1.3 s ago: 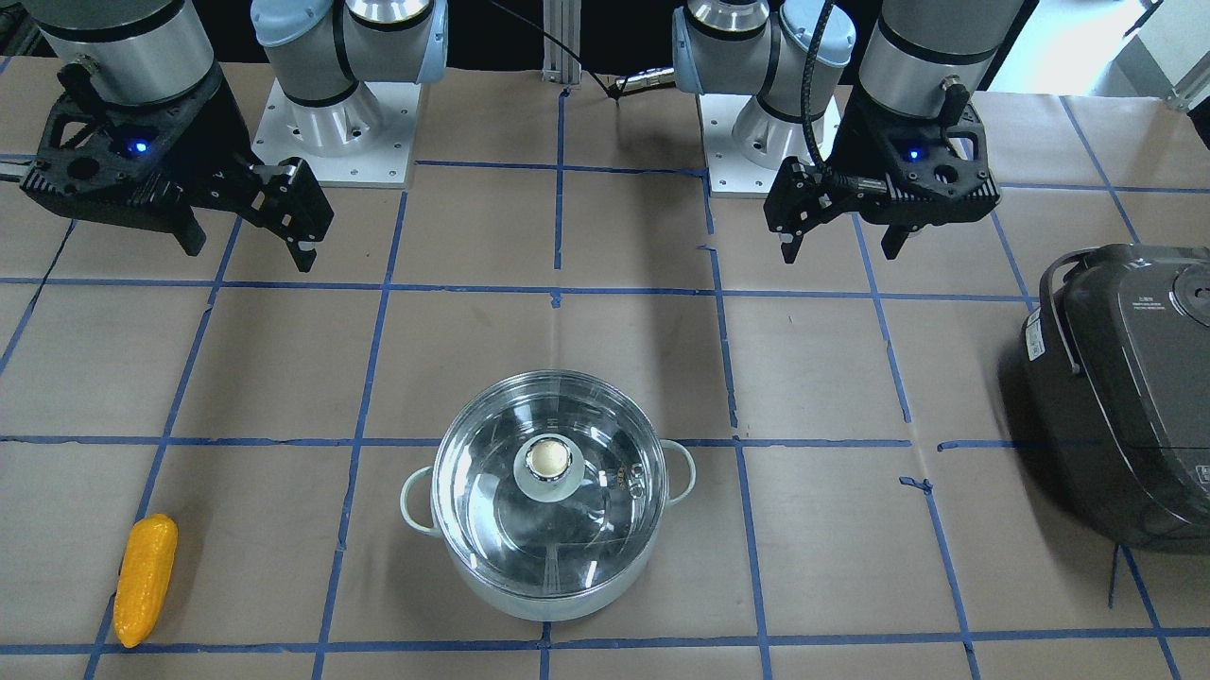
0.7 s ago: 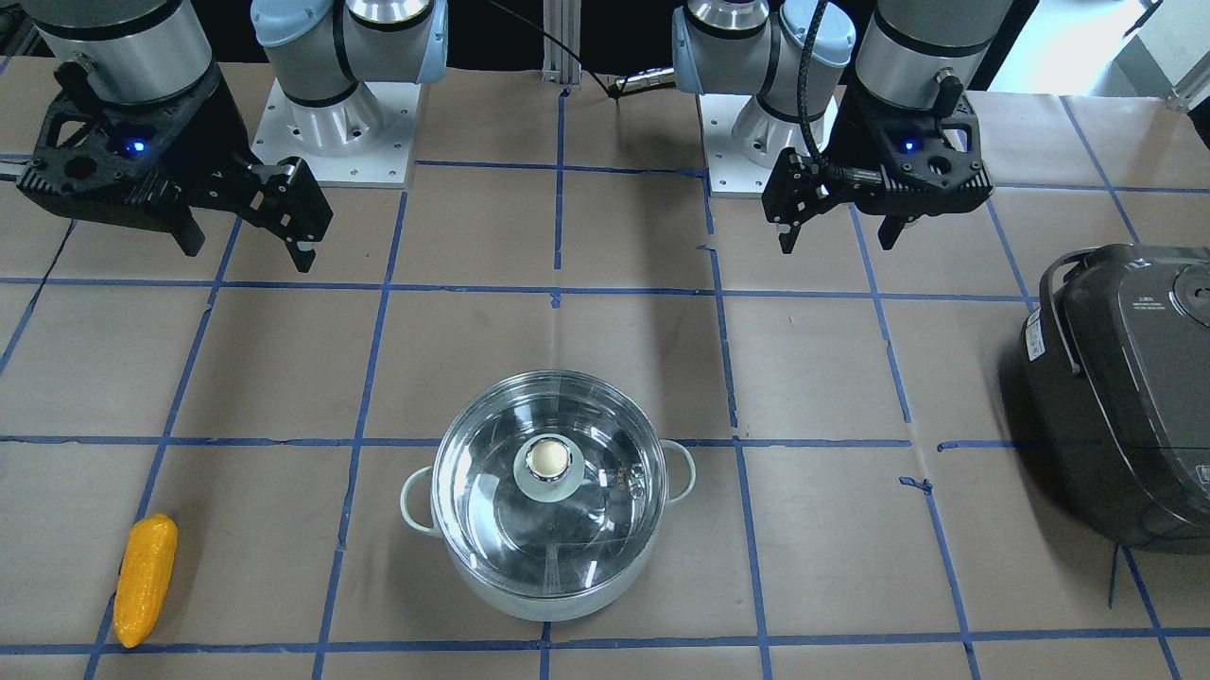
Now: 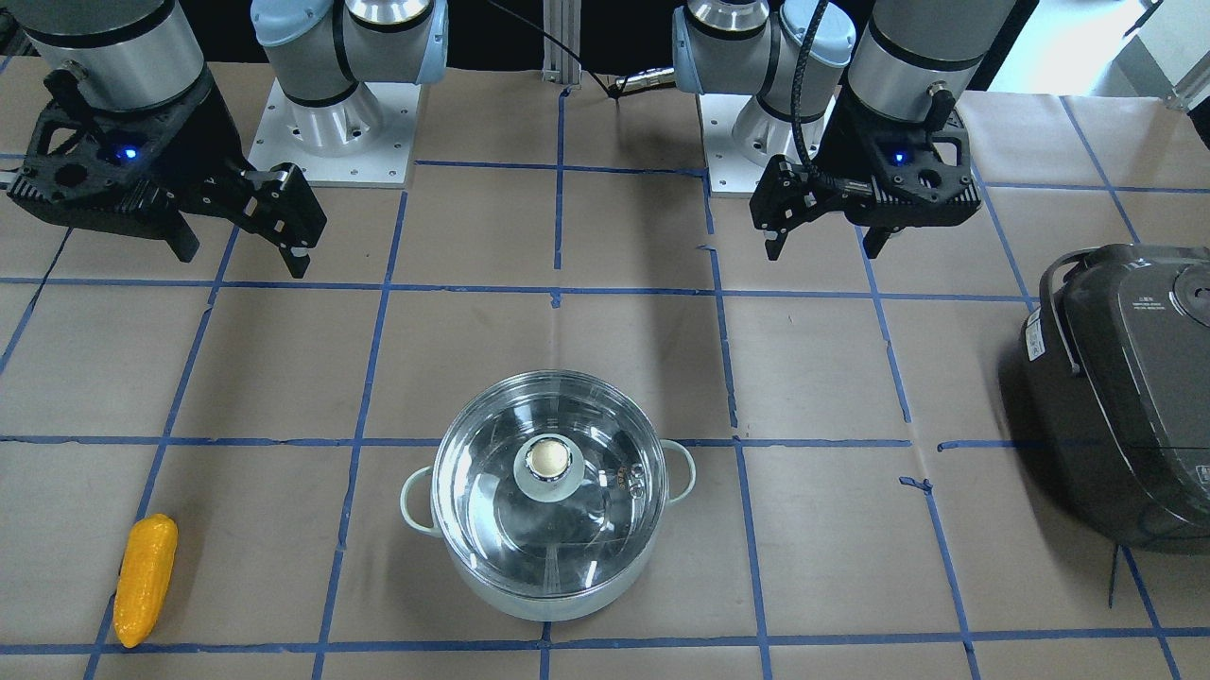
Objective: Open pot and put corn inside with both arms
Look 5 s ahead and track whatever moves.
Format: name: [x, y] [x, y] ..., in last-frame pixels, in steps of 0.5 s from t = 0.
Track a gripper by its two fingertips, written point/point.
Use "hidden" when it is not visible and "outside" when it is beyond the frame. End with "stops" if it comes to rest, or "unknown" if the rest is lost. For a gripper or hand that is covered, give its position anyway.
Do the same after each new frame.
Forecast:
glass pot lid: [548, 480] [548, 480] [548, 480] [548, 480] [548, 480] [548, 480] [550, 481] [558, 484] [622, 494] [728, 508] [834, 523]
yellow corn cob: [146, 578] [146, 578] [146, 578] [146, 578] [146, 578] [141, 579] [153, 563] [213, 502] [301, 483] [411, 495] [521, 507]
robot's left gripper: [861, 257]/[772, 258] [803, 321]/[711, 318] [640, 412]/[543, 408] [583, 446]/[491, 445] [579, 453]/[490, 453] [579, 460]/[493, 459] [573, 461]/[503, 461] [569, 462]/[521, 462] [672, 442]/[619, 444] [881, 467]/[830, 472] [887, 504]/[845, 510]
robot's right gripper: [299, 270]/[198, 256] [219, 338]/[113, 326] [111, 467]/[10, 463] [144, 564]/[60, 562] [186, 579]/[119, 578] [184, 574]/[148, 574] [149, 560]/[114, 560] [221, 479]/[181, 479] [397, 454]/[359, 457] [542, 476]/[508, 479] [569, 490]/[538, 494]

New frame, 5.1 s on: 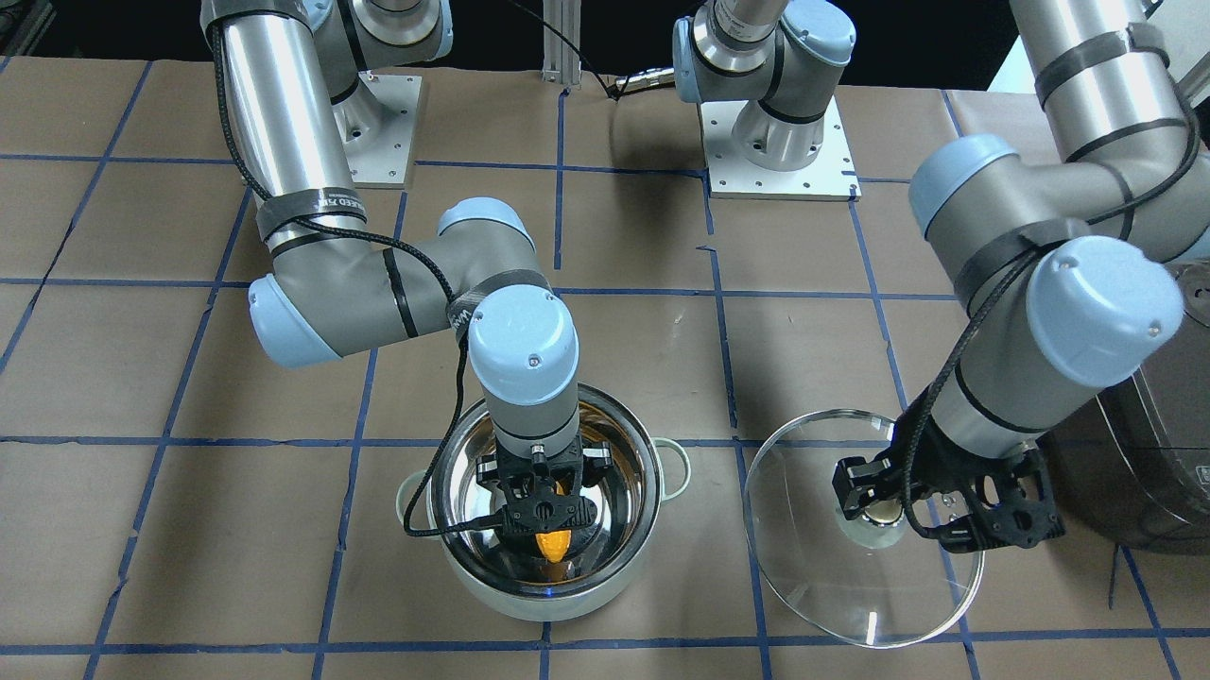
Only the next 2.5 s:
glass pot lid: [864, 527] [862, 543] [859, 558] [855, 568] stops
robot's left gripper: [878, 517]/[837, 523] [876, 541]/[838, 547] [880, 544]/[843, 551] [906, 546]/[843, 558] [921, 497]/[843, 510] [903, 350]/[811, 357]
robot's right gripper: [570, 490]/[540, 494] [582, 479]/[515, 488] [476, 378]/[380, 378] [367, 237]/[281, 230] [366, 224]/[279, 216] [370, 228]/[273, 220]

